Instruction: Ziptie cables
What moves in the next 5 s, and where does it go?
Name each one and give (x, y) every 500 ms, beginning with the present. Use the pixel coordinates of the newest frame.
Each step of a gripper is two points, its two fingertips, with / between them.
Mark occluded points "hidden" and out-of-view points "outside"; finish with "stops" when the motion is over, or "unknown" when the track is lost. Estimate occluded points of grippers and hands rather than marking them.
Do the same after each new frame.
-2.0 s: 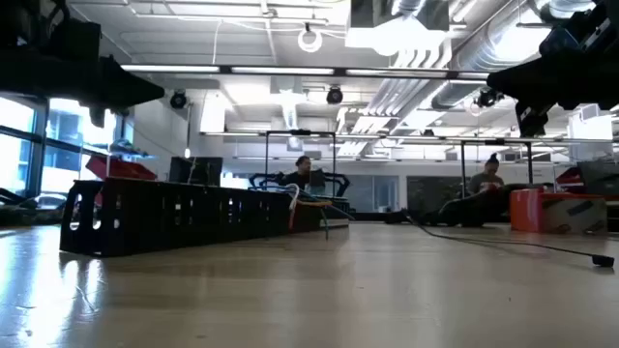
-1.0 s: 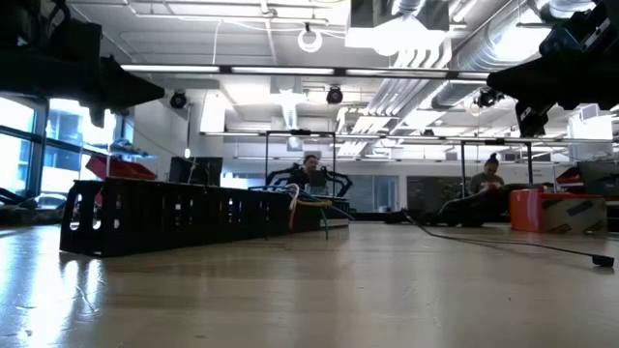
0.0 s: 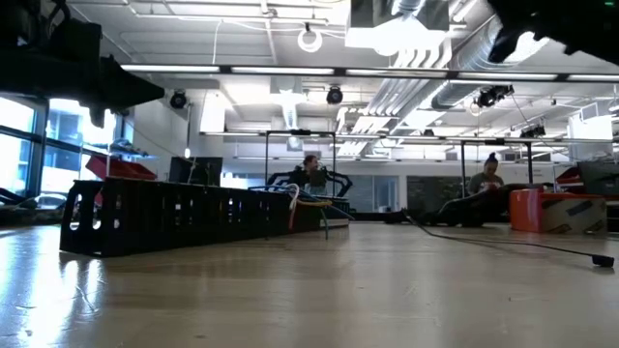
multicolored cable bundle: (276, 197) (276, 197) (276, 197) (276, 197) (276, 197) (276, 197) (274, 189) (286, 160) (350, 119) (414, 77) (443, 118)
robot's left gripper: (163, 92)/(163, 92) (164, 92)/(164, 92) (164, 90)/(164, 90) (159, 52)/(159, 52) (147, 20)/(147, 20) (147, 23)/(147, 23) (152, 29)/(152, 29) (160, 59)/(160, 59) (171, 81)/(170, 78) (223, 64)/(215, 51) (294, 81)/(287, 70)
robot's right gripper: outside (320, 60)/(320, 60) (265, 98)/(271, 102) (190, 152)/(208, 155) (213, 210)/(234, 209) (221, 223)/(237, 222) (221, 217)/(221, 217) (251, 119)/(251, 119) (331, 57)/(331, 57) (390, 29)/(390, 29) (362, 28)/(362, 28)

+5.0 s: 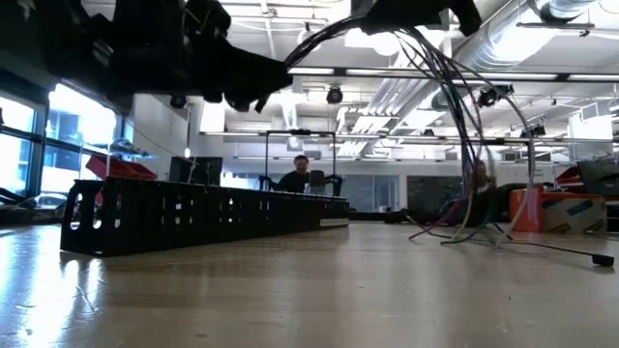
multicolored cable bundle: (443, 118) (433, 116) (417, 121) (415, 116) (415, 107) (421, 104) (420, 104) (378, 133) (326, 169) (317, 188) (325, 191)
robot's left gripper: (294, 81)/(287, 70) (295, 41)/(288, 21) (287, 59)/(280, 40) (268, 70)/(258, 53) (270, 113)/(258, 105) (267, 28)/(252, 14) (266, 50)/(261, 45) (240, 37)/(240, 37) (245, 70)/(245, 70) (261, 87)/(260, 87) (258, 80)/(258, 80)
robot's right gripper: (362, 28)/(362, 28) (351, 19)/(351, 19) (336, 32)/(336, 32) (343, 26)/(343, 26) outside outside outside (340, 12)/(341, 13) (325, 49)/(344, 65) (258, 65)/(277, 79) (258, 77)/(262, 82)

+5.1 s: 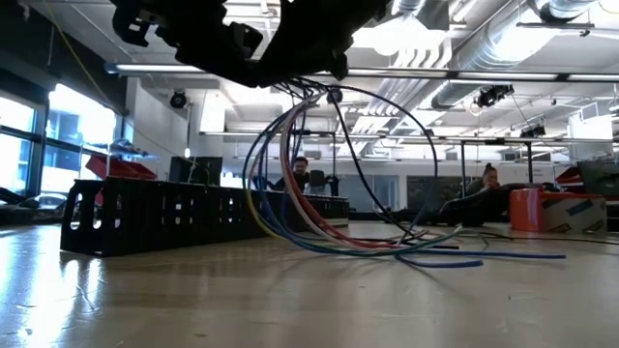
multicolored cable bundle: (327, 191) (331, 179) (288, 15) (253, 130) (403, 209) (387, 229) (350, 238) stops
black slotted cable duct: (204, 215) (204, 215) (204, 215) (204, 215) (204, 215) (204, 215) (204, 215) (204, 215) (206, 210) (218, 179) (236, 148)
robot's left gripper: (257, 79)/(256, 79) (227, 1)/outside outside (208, 16)/(197, 9) (210, 10)/(199, 1) (230, 95)/(221, 88) (238, 148)/(235, 142) (212, 96)/(207, 86) (195, 94)/(185, 81) (189, 86)/(180, 73) (184, 74)/(177, 62)
robot's right gripper: (257, 81)/(259, 83) (279, 49)/(279, 49) outside outside (415, 86)/(415, 86) (435, 127)/(446, 130) (393, 54)/(418, 62) (276, 134)/(281, 133) (315, 218)/(296, 210) (275, 193)/(274, 193) (249, 148)/(249, 148)

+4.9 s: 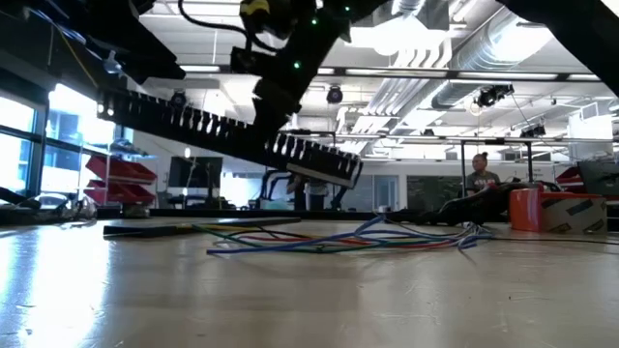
black slotted cable duct: (229, 138) (263, 185) (284, 158) (284, 153) (283, 153) (281, 153) (282, 155) (280, 159) (289, 187) (297, 207) (307, 211)
flat black duct cover: (199, 227) (199, 227) (199, 227) (199, 227) (211, 228) (228, 229) (201, 227) (108, 225) (93, 225) (85, 226) (85, 226)
robot's left gripper: (185, 73)/(177, 61) (184, 75)/(177, 63) (189, 157)/(190, 149) (193, 214)/(203, 214) (208, 218)/(229, 209) (213, 238)/(242, 236) (172, 239)/(190, 241) (89, 225)/(99, 226) (78, 220)/(90, 220) (107, 164)/(130, 159) (132, 151)/(152, 144)
robot's right gripper: (249, 147)/(249, 147) (270, 186)/(270, 186) (283, 158)/(283, 158) (289, 151)/(289, 151) (287, 152)/(287, 152) (286, 152)/(286, 152) (289, 154)/(289, 154) (296, 157)/(296, 157) (311, 187)/(311, 187) (327, 221)/(327, 221) (338, 211)/(336, 211)

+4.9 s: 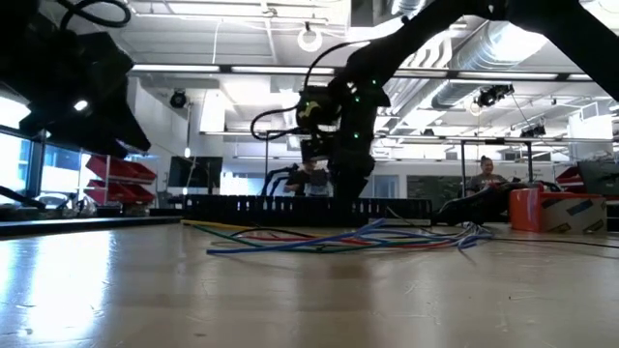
multicolored cable bundle: (346, 238) (346, 238) (346, 238) (346, 238) (346, 238) (346, 238) (346, 238) (344, 237) (338, 235) (325, 233) (265, 220)
black zip tie: (507, 239) (507, 239) (510, 241) (512, 242) (506, 248) (494, 249) (489, 248) (489, 248) (485, 247) (451, 245) (404, 250)
robot's left gripper: (130, 153)/(150, 145) (152, 143)/(167, 135) (212, 95)/(217, 79) (237, 105)/(241, 90) (239, 110)/(241, 97) (260, 129)/(260, 113) (266, 132)/(264, 116) (263, 136)/(262, 120) (263, 137)/(262, 121) (263, 126)/(262, 107) (232, 46)/(226, 17)
robot's right gripper: (338, 219)/(337, 219) (382, 100)/(379, 105) (537, 179)/(534, 182) (539, 247)/(540, 246) (522, 253)/(522, 253) (465, 182)/(465, 182) (413, 191)/(397, 198) (392, 251)/(361, 232) (369, 251)/(352, 237) (332, 246)/(332, 245) (233, 203)/(233, 203)

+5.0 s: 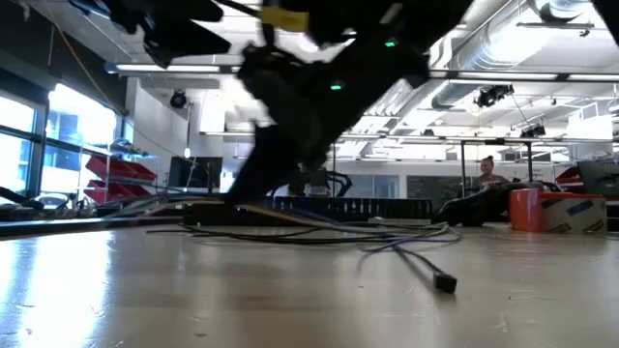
multicolored cable bundle: (261, 219) (237, 233) (237, 235) (237, 235) (237, 235) (237, 235) (237, 235) (234, 234) (232, 234) stops
black zip tie: (401, 250) (381, 254) (381, 254) (381, 254) (381, 254) (381, 254) (378, 252) (362, 232) (394, 177) (402, 142) (387, 142)
robot's left gripper: (229, 45)/(223, 17) (220, 55)/(216, 32) (216, 78)/(213, 60) (234, 141)/(238, 138) (262, 158)/(272, 152) (265, 183)/(279, 170) (262, 173)/(278, 159) (277, 142)/(289, 120) (305, 99)/(314, 68) (356, 124)/(367, 101) (395, 113)/(413, 92)
robot's right gripper: (225, 203)/(225, 203) (192, 203)/(202, 204) (336, 111)/(330, 108) (413, 152)/(385, 159) (431, 170)/(382, 166) (474, 299)/(379, 266) (417, 337)/(386, 325) (312, 257)/(312, 257) (370, 122)/(370, 122) (396, 78)/(396, 78) (378, 74)/(378, 74)

